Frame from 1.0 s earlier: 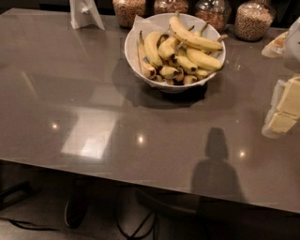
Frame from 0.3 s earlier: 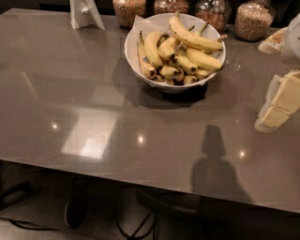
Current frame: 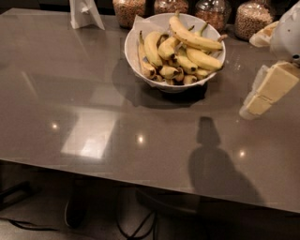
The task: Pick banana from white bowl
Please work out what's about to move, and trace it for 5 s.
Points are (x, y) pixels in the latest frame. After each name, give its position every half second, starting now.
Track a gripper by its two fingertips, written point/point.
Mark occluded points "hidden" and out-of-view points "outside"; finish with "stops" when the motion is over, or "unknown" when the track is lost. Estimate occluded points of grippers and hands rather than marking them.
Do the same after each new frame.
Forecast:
robot gripper: (246, 115)/(252, 41) (224, 96)/(237, 27) (212, 83)/(228, 16) (205, 74)/(223, 6) (196, 62)/(214, 0) (187, 44)/(201, 4) (184, 29)/(187, 16) (180, 33)/(189, 16) (177, 37)/(188, 18) (177, 43)/(187, 22) (178, 47)/(188, 26)

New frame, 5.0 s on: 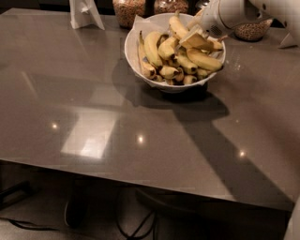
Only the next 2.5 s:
long yellow banana: (192, 37) (193, 36) (193, 36) (193, 32) (194, 29) (195, 26)
robot gripper: (178, 47)/(188, 26) (179, 49)/(190, 29) (180, 49)/(190, 30) (183, 46)/(192, 25) (185, 42)/(194, 21) (187, 39)/(195, 19)

